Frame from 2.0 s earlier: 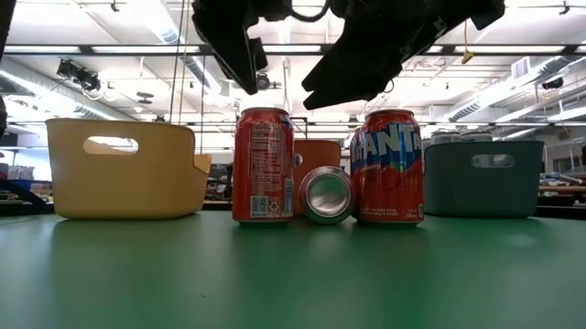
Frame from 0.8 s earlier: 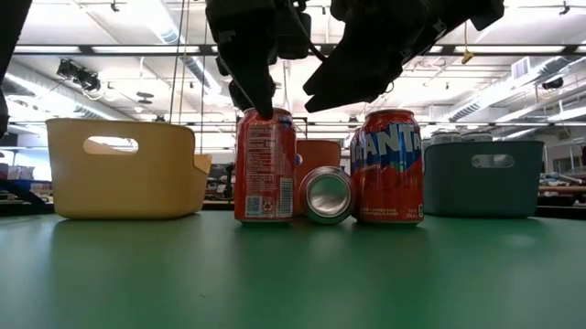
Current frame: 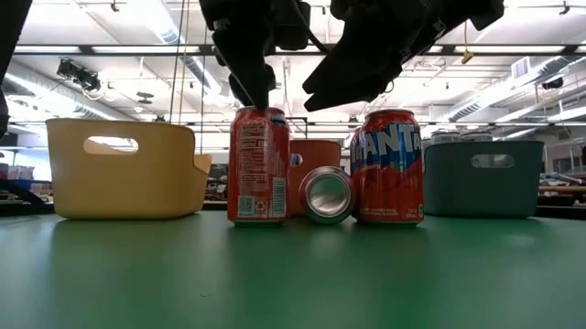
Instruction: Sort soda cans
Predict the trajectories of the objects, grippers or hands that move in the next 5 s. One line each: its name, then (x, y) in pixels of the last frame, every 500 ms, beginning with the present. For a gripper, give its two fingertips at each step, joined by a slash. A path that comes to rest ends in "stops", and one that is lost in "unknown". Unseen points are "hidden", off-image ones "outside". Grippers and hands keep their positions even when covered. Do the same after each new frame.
red Fanta can: (259, 166) (257, 165) (262, 165) (257, 165) (251, 164) (246, 164) (246, 164) (246, 164) (245, 163) stops
robot's left gripper: (267, 130)/(262, 110) (262, 137)/(261, 119) (267, 139)/(260, 120) (253, 116)/(243, 94) (251, 113)/(242, 94) (243, 61)/(238, 49) (240, 78)/(238, 75) (237, 107)/(228, 90) (248, 117)/(240, 91) (252, 120)/(241, 94) (249, 122)/(244, 97)
robot's right gripper: (305, 92)/(307, 106) (305, 92)/(307, 106) (304, 92)/(307, 104) (308, 80)/(309, 82) (361, 60)/(359, 68) (381, 77)/(381, 77) (349, 55)/(349, 59) (293, 82)/(295, 86) (284, 93)/(286, 97) stops

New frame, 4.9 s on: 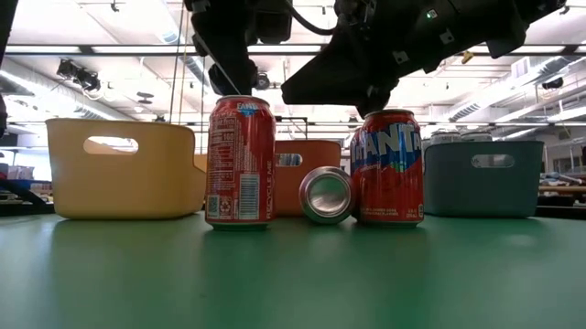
red Fanta can: (241, 163) (240, 162) (240, 154) (245, 114) (251, 75) (214, 62) (159, 123) (146, 147) (133, 172) (130, 176) (130, 176)
robot's left gripper: (251, 122)/(248, 97) (239, 122)/(226, 90) (241, 141)/(228, 114) (247, 146)/(233, 126) (250, 67)/(247, 41) (208, 53)/(219, 41) (153, 110)/(168, 104) (137, 149)/(157, 147) (120, 162)/(144, 162) (129, 145)/(151, 145) (169, 93)/(181, 88)
robot's right gripper: (283, 94)/(285, 99) (282, 90)/(285, 100) (274, 98)/(279, 108) (266, 103)/(271, 113) (292, 43)/(293, 57) (322, 24)/(322, 39) (326, 36)/(325, 50) (326, 35)/(325, 50) (326, 35)/(325, 50) (326, 35)/(325, 50) (340, 47)/(341, 59)

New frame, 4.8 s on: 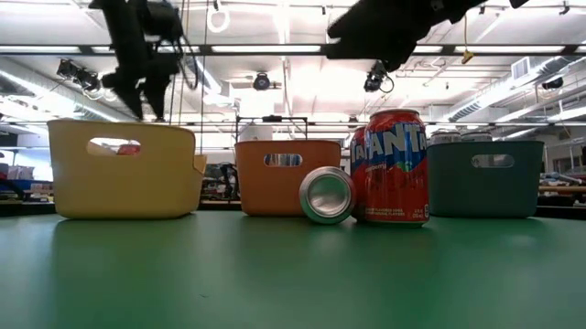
red Fanta can: (396, 168) (396, 168) (376, 139) (351, 104) (326, 68) (267, 52) (247, 50) (252, 58) (257, 65) (219, 78) (168, 98)
robot's left gripper: (143, 120)/(161, 119) (195, 41)/(197, 33) outside outside outside (192, 36)/(192, 36) (168, 122)/(168, 122) (135, 115)/(135, 115) (122, 125)/(122, 125) (155, 104)/(155, 104) (146, 60)/(146, 60)
robot's right gripper: (327, 37)/(327, 54) (375, 58)/(378, 71) (386, 103)/(393, 112) (376, 142)/(386, 146) (321, 28)/(332, 59) outside/(269, 19) (250, 20)/(265, 41) (257, 33)/(271, 51) (258, 33)/(272, 52) (211, 51)/(227, 70) (165, 61)/(185, 75)

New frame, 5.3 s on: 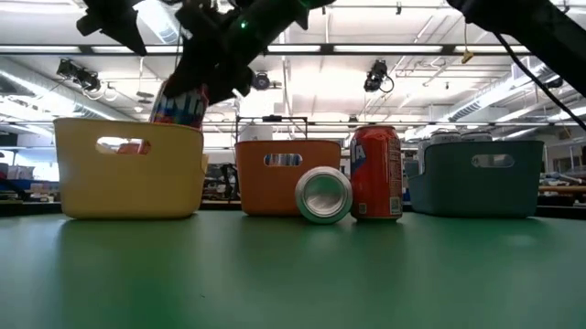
red Fanta can: (135, 176) (146, 175) (156, 175) stops
red Fanta can: (176, 124) (205, 135) (201, 133) (201, 148) (201, 163) (201, 175) stops
red Fanta can: (376, 174) (376, 174) (376, 174) (376, 174) (376, 174) (376, 174) (376, 174) (376, 174) (377, 174) (376, 167) (363, 135)
red Fanta can: (324, 195) (324, 195) (324, 195) (324, 195) (324, 195) (324, 195) (324, 195) (324, 195) (324, 195) (322, 195) (309, 195)
yellow plastic basket: (131, 168) (157, 165) (174, 160) stops
robot's left gripper: (146, 56)/(146, 56) (148, 55)/(148, 55) (148, 55)/(148, 55) (149, 55)/(149, 55) (148, 58)/(148, 58) (150, 70)/(150, 70) (151, 62)/(151, 62) (154, 50)/(154, 50) (153, 57)/(153, 57) (153, 64)/(153, 64) (157, 61)/(157, 61)
robot's right gripper: (172, 95)/(190, 107) (195, 106)/(209, 117) (195, 104)/(211, 113) (205, 123)/(221, 129) (204, 134)/(221, 139) (199, 129)/(218, 134) (237, 66)/(244, 72) (356, 79)/(354, 84) (374, 91)/(361, 103) (387, 148)/(372, 151) (385, 139)/(371, 141)

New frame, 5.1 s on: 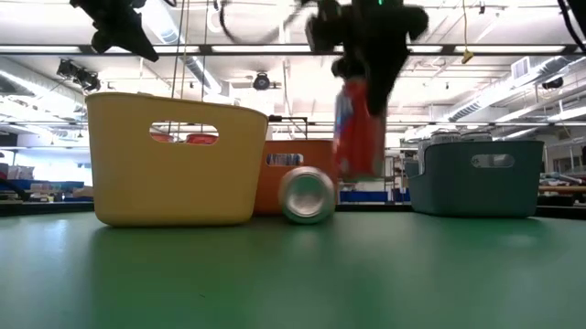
red Fanta can: (157, 175) (157, 175) (157, 175) (166, 175) (201, 175) stops
red Fanta can: (361, 129) (258, 27) (232, 84) (237, 135) (237, 163) (234, 167) (230, 170) stops
red Fanta can: (307, 195) (288, 195) (306, 195) (328, 195) (355, 195) (386, 195) (417, 195) (449, 196) (486, 196) (520, 196) (535, 196)
yellow plastic basket: (177, 160) (177, 160) (177, 160) (182, 160) (201, 160) stops
robot's right gripper: (377, 117)/(364, 122) (280, 12)/(281, 27) (248, 76)/(252, 85) (249, 126)/(253, 130) (242, 156)/(248, 156) (230, 149)/(237, 149) (229, 105)/(236, 108) (334, 35)/(344, 46) (432, 108)/(451, 110) (498, 178)/(516, 175) (467, 143)/(482, 153)

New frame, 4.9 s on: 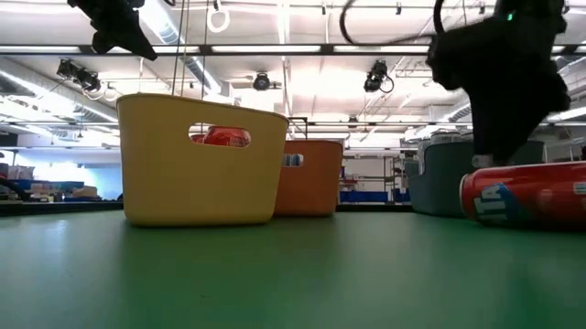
red Fanta can: (535, 196) (537, 196) (538, 196) (540, 192) (543, 187) (452, 159) (343, 127) (339, 144) (348, 160) stops
robot's left gripper: (156, 59)/(156, 59) (153, 61)/(153, 61) (153, 61)/(153, 61) (153, 62)/(153, 62) (153, 62)/(153, 62) (153, 62)/(153, 62) (153, 62)/(153, 62) (170, 41)/(170, 41) (209, 21)/(209, 21) (247, 10)/(247, 10) outside
robot's right gripper: (479, 157)/(495, 164) (472, 138)/(489, 151) (481, 165)/(490, 164) (491, 203)/(495, 187) (520, 231)/(500, 216) (416, 167)/(409, 166) (272, 72)/(286, 94) (301, 87)/(310, 118) (298, 96)/(307, 132) (304, 97)/(309, 132) (303, 58)/(307, 94)

